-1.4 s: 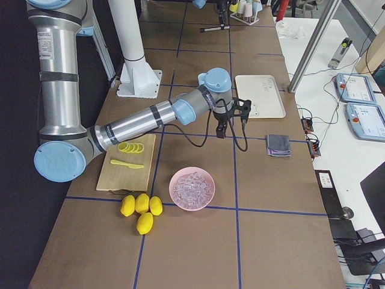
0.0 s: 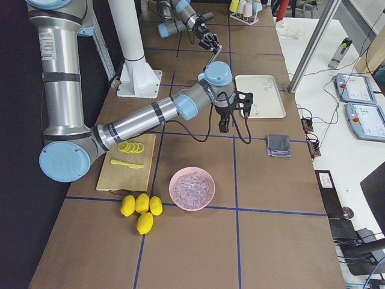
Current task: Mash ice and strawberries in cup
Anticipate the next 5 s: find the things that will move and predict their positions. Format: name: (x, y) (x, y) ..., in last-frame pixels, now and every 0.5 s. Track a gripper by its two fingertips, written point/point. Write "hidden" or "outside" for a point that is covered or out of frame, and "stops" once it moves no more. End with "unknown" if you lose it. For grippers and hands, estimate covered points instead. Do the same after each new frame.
metal muddler with black tip: (213, 57) (213, 62) (211, 66) (209, 68) (208, 68) (208, 68) (215, 60) (219, 51) (215, 42) (211, 33) (209, 27)
robot's left gripper: (220, 52)/(217, 53) (222, 55)/(219, 57) (219, 59)/(216, 61) (215, 63)/(211, 65) (215, 66)/(211, 68) (215, 63)/(211, 65) (222, 51)/(219, 53) (231, 46)/(229, 49) (232, 39)/(231, 41) (221, 29)/(221, 31) (217, 25)/(217, 28)

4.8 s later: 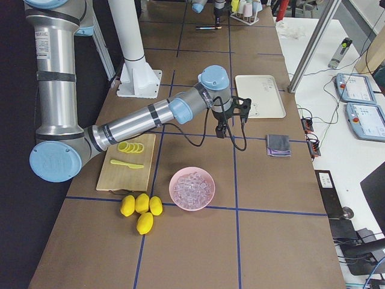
robot's left gripper: (217, 28)/(217, 30) (217, 24)/(217, 26) (216, 24)/(216, 26) (216, 25)/(216, 27) (216, 22)/(216, 28) (221, 14)/(221, 20) outside/(225, 0) outside outside outside outside
robot's right gripper: (229, 118)/(224, 136) (229, 118)/(224, 137) (229, 119)/(224, 137) (229, 118)/(224, 136) (229, 118)/(224, 136) (229, 118)/(225, 137) (227, 146)/(226, 166) (218, 178)/(218, 199) stops

